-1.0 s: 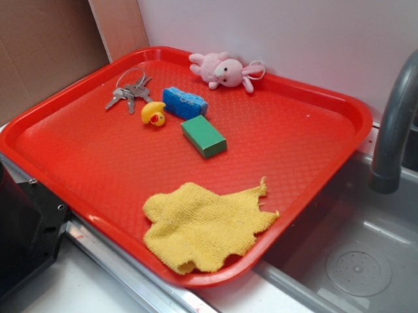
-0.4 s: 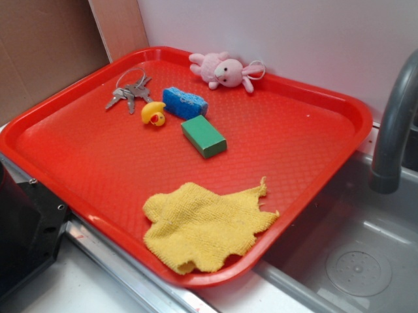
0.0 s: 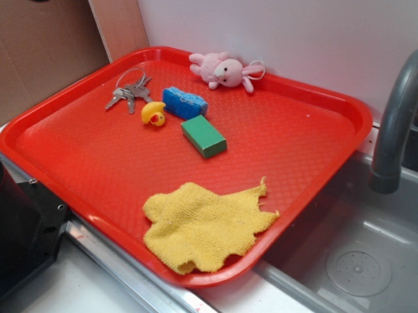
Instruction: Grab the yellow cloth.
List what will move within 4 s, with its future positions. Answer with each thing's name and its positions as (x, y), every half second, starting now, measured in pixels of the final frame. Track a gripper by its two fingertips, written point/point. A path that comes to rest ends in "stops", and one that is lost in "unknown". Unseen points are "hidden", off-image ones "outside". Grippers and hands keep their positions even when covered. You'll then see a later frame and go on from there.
yellow cloth: (205, 226) (205, 226) (205, 226) (205, 226) (205, 226) (200, 226) (189, 181) (177, 126) (148, 40)
robot's right gripper: outside (21, 0)/(58, 5) (62, 26)/(103, 33) (131, 104)/(173, 115) (166, 175)/(203, 201) (157, 216)/(193, 249) (149, 240)/(170, 260) (150, 167)/(164, 175) (113, 47)/(127, 50)

